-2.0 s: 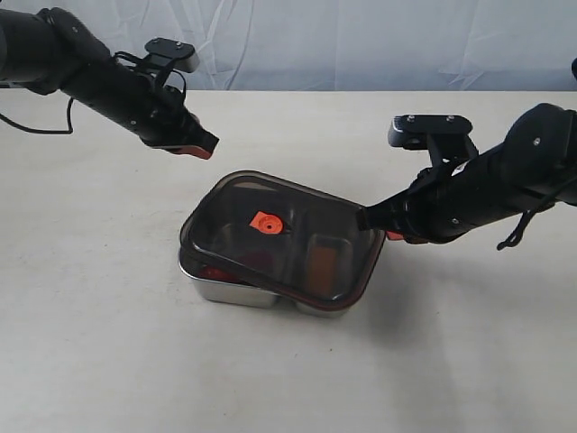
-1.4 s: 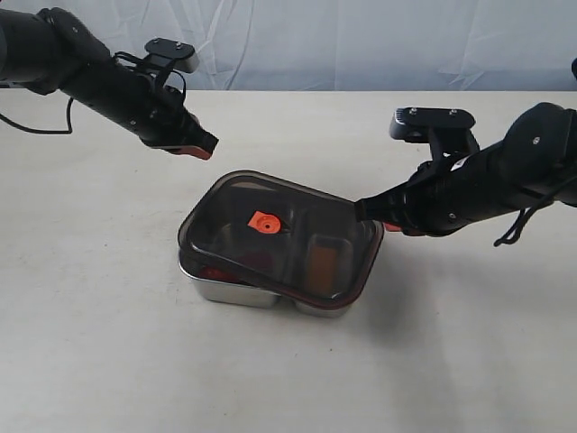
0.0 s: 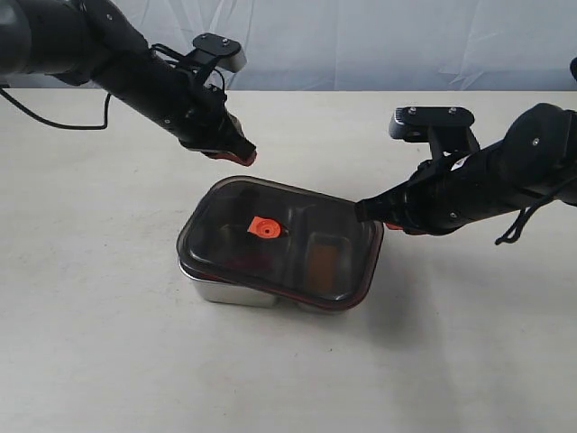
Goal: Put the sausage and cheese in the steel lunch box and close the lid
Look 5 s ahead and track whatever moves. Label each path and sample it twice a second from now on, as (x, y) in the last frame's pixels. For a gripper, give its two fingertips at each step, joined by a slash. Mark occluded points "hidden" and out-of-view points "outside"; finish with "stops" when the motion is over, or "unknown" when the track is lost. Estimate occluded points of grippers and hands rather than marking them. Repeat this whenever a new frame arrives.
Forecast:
robot's left gripper: (251, 158)/(251, 158) (248, 155)/(248, 155) (247, 155)/(248, 155) (238, 160)/(238, 160) (225, 156)/(225, 156) (162, 186)/(162, 186) (153, 240)/(153, 240) (158, 249)/(158, 249) (164, 234)/(164, 235) (174, 244)/(174, 244) (138, 210)/(138, 211)
robot's right gripper: (388, 220)/(388, 220) (387, 224)/(387, 224) (386, 237)/(386, 237) (387, 229)/(387, 229) (382, 230)/(382, 230) (377, 227)/(377, 227) (374, 213)/(374, 213) (376, 204)/(376, 204) (377, 208)/(377, 208) (377, 211)/(377, 211) (404, 247)/(404, 247)

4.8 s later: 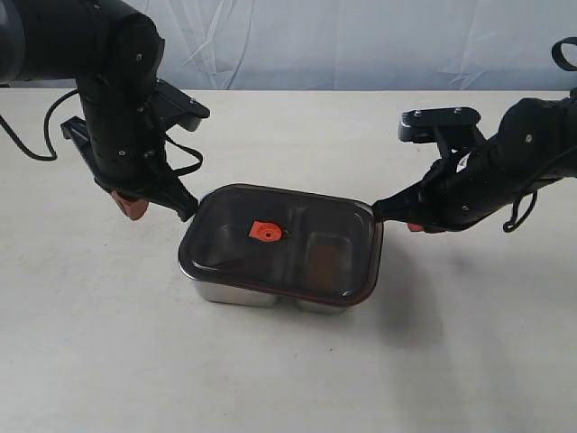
robot's left gripper: (136, 212)/(137, 212) (138, 210)/(138, 210) (138, 210)/(139, 210) (139, 209)/(139, 210) (139, 209)/(139, 210) (139, 209)/(139, 210) (140, 209)/(140, 209) (140, 209)/(140, 209) (163, 215)/(163, 215) (213, 231)/(213, 231) (213, 239)/(213, 239)
robot's right gripper: (409, 225)/(409, 225) (394, 258)/(394, 258) (391, 243)/(391, 243) (375, 237)/(375, 237) (382, 242)/(382, 242) (383, 251)/(383, 251) (379, 243)/(379, 243) (377, 251)/(377, 251) (396, 195)/(396, 195) (366, 208)/(366, 208) (357, 225)/(357, 225)

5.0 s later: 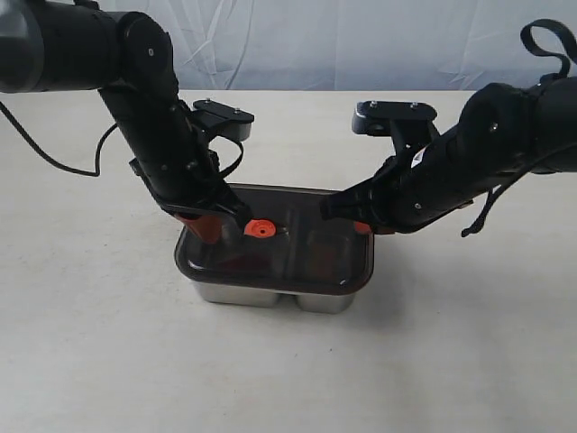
robot's left gripper: (213, 239)/(213, 239) (209, 250)/(209, 250) (211, 246)/(211, 246) (35, 117)/(36, 117) (10, 238)/(11, 238) (5, 236)/(6, 236) (5, 236)/(6, 236) (5, 236)/(6, 236) (6, 236)/(6, 236) outside outside
robot's right gripper: (357, 225)/(357, 225) (352, 235)/(352, 235) (351, 229)/(351, 229) (419, 200)/(419, 200) (471, 170)/(471, 170) outside outside outside stops

